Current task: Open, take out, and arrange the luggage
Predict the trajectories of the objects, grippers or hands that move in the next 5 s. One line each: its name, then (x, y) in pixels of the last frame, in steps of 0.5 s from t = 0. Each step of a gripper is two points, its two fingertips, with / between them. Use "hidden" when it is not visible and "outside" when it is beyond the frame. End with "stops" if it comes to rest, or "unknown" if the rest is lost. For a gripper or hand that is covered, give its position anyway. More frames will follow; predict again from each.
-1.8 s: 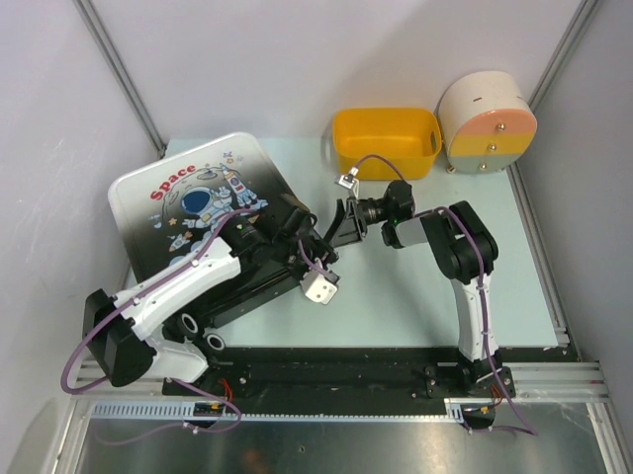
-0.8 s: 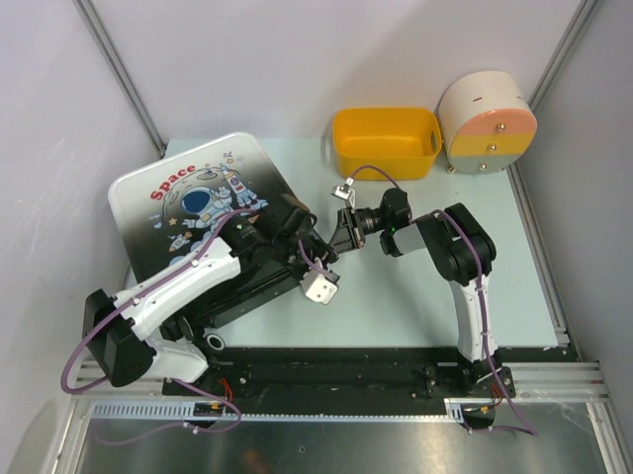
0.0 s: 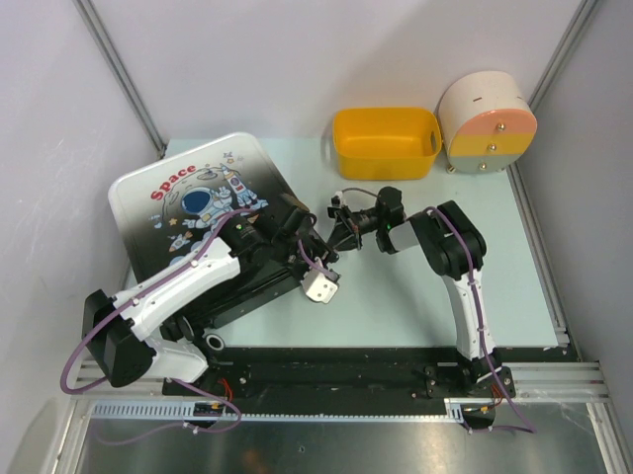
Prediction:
space-print suitcase: (215, 234) (215, 234) (215, 234) (215, 234) (215, 234) (215, 234) (215, 234) (215, 234) (224, 212) (229, 204) (216, 205)
robot's left gripper: (332, 256)/(321, 271) (332, 255)/(321, 271) (332, 254)/(322, 270) (332, 255)/(322, 271) (333, 255)/(323, 272) (316, 227)/(315, 268) (146, 200)/(184, 198) (128, 245)/(158, 227) (143, 199)/(170, 189) (164, 158)/(193, 159) (199, 175)/(228, 185)
robot's right gripper: (324, 249)/(324, 249) (326, 244)/(326, 244) (332, 245)/(332, 245) (329, 236)/(329, 236) (311, 205)/(311, 205) (301, 189)/(301, 189) (321, 192)/(339, 174) (317, 206)/(330, 186) (311, 261)/(314, 234) (288, 289)/(292, 258) (242, 312)/(241, 277)

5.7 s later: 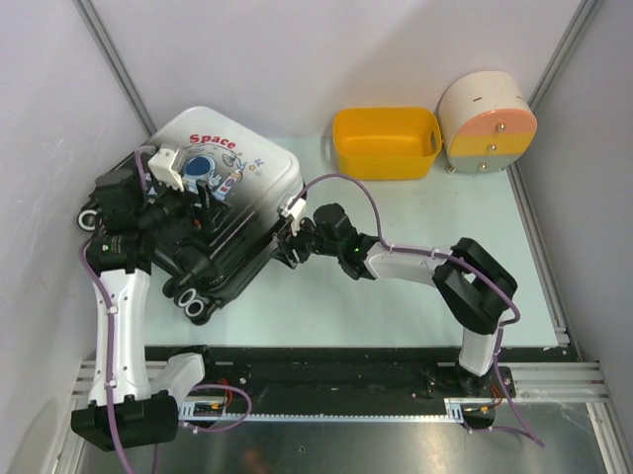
space-print suitcase: (199, 207) (199, 207) (199, 207) (199, 207) (199, 207) (192, 195) (189, 190) stops
robot's left gripper: (202, 197)/(231, 205) (198, 209)/(229, 217) (165, 237)/(202, 242) (173, 258)/(198, 269) (187, 272)/(201, 280) (188, 255)/(201, 263) (189, 247)/(202, 255) (158, 205)/(192, 221) (132, 122)/(166, 119) (129, 109)/(159, 101) (144, 117)/(170, 108)
robot's right gripper: (271, 255)/(281, 239) (275, 245)/(285, 232) (275, 239)/(275, 239) (286, 231)/(286, 231) (309, 202)/(309, 202) (300, 171)/(300, 171) (289, 156)/(290, 154) (306, 187)/(316, 169) (312, 180)/(326, 154) (323, 206)/(335, 184) (327, 213)/(339, 192)

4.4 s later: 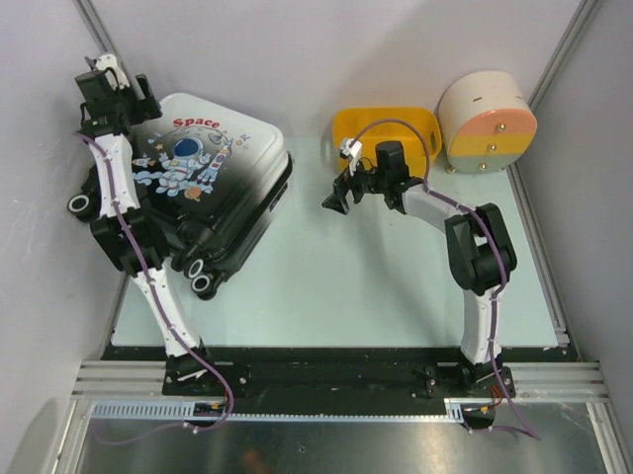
space-print suitcase: (189, 190) (189, 190) (189, 190) (189, 190) (195, 189) (210, 197) (226, 212) (226, 212) (226, 212) (231, 211) (234, 204)
robot's left gripper: (129, 112)/(159, 105) (142, 117)/(168, 107) (173, 165)/(203, 162) (174, 248)/(207, 256) (206, 252)/(221, 260) (241, 261)/(254, 275) (222, 285)/(235, 320) (160, 236)/(198, 257) (164, 251)/(189, 237) (167, 235)/(185, 218) (155, 188)/(181, 180)
robot's right gripper: (322, 205)/(334, 183) (327, 212)/(339, 191) (304, 216)/(315, 193) (319, 196)/(337, 176) (334, 190)/(353, 170) (351, 191)/(372, 169) (352, 196)/(373, 175) (349, 157)/(373, 141) (310, 143)/(329, 130) (322, 184)/(334, 172) (311, 237)/(318, 221)

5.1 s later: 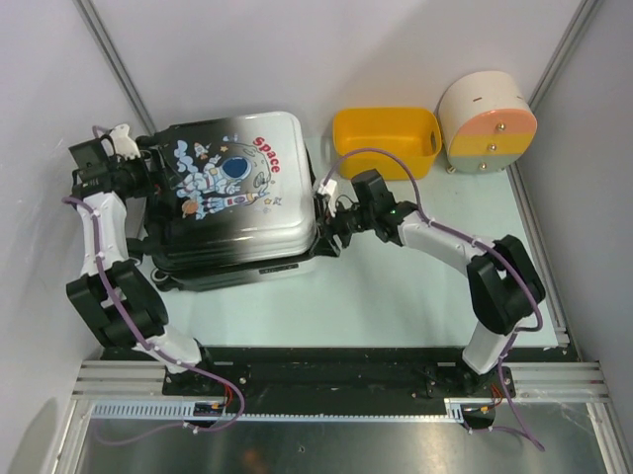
robot's left gripper: (154, 184)/(182, 178) (181, 179)/(212, 187) (188, 215)/(217, 228) (119, 251)/(149, 276) (123, 245)/(137, 278) (144, 244)/(148, 259) (136, 232)/(143, 247) (148, 250)/(155, 265) (144, 247)/(152, 262) (139, 243)/(147, 258) (139, 243)/(147, 258)
robot's right gripper: (309, 254)/(314, 238) (336, 245)/(340, 218) (332, 251)/(332, 221) (337, 248)/(338, 219) (342, 246)/(345, 217) (347, 248)/(350, 219) (349, 244)/(354, 215) (337, 270)/(342, 246) (324, 258)/(329, 241) (323, 250)/(325, 241) (325, 246)/(326, 245)

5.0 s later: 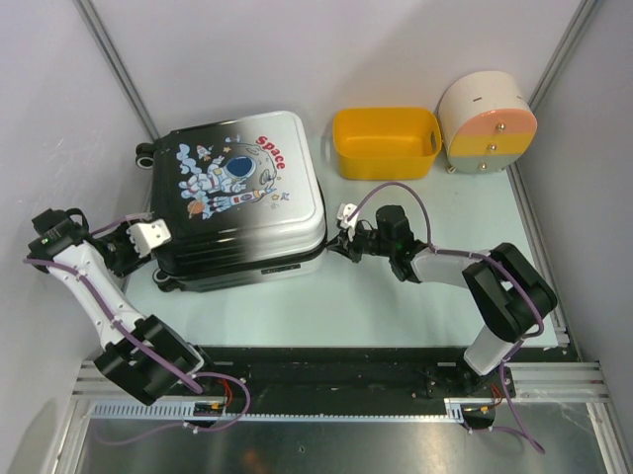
space-print suitcase: (236, 202) (236, 202) (235, 201) (233, 201) (226, 206) (199, 225) (198, 229) (199, 243) (199, 243) (208, 239) (226, 231)
robot's left gripper: (139, 243)/(147, 258) (140, 246)/(148, 261) (139, 248)/(147, 263) (131, 216)/(161, 243) (186, 153)/(215, 169) (230, 99)/(263, 107) (257, 131)/(280, 141) (250, 137)/(280, 151) (128, 143)/(164, 144) (168, 155)/(191, 150) (224, 136)/(244, 139)
robot's right gripper: (326, 246)/(326, 246) (329, 223)/(329, 223) (317, 201)/(317, 201) (314, 201)/(314, 201) (309, 214)/(309, 214) (279, 268)/(279, 268) (293, 250)/(293, 250) (311, 207)/(311, 207) (312, 207)/(312, 207) (316, 209)/(316, 209) (338, 235)/(338, 235)

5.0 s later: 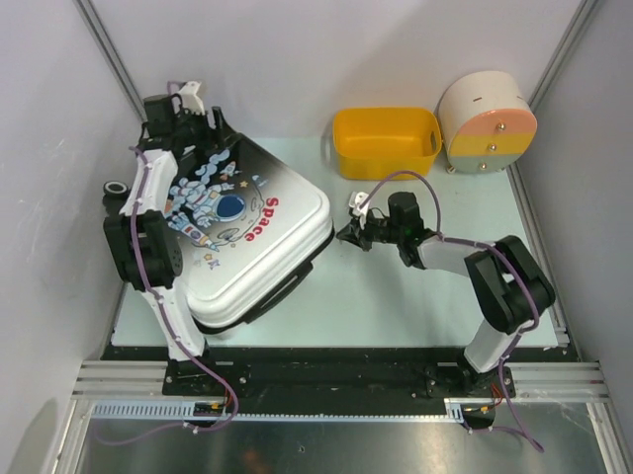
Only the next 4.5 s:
space-print suitcase: (226, 231) (237, 236) (237, 236) (237, 236) (237, 236) (237, 236) (219, 218) (213, 209) stops
robot's left gripper: (221, 136)/(241, 138) (244, 143)/(261, 148) (243, 142)/(261, 149) (220, 145)/(244, 152) (167, 171)/(194, 171) (167, 183)/(188, 186) (142, 207)/(166, 210) (149, 215)/(179, 218) (160, 248)/(195, 251) (173, 241)/(202, 239)
robot's right gripper: (337, 234)/(337, 234) (340, 219)/(340, 219) (325, 220)/(325, 220) (341, 198)/(351, 180) (348, 263)/(360, 248) (322, 275)/(335, 263) (306, 226)/(319, 215) (302, 176)/(320, 165) (310, 217)/(327, 203) (290, 282)/(300, 267)

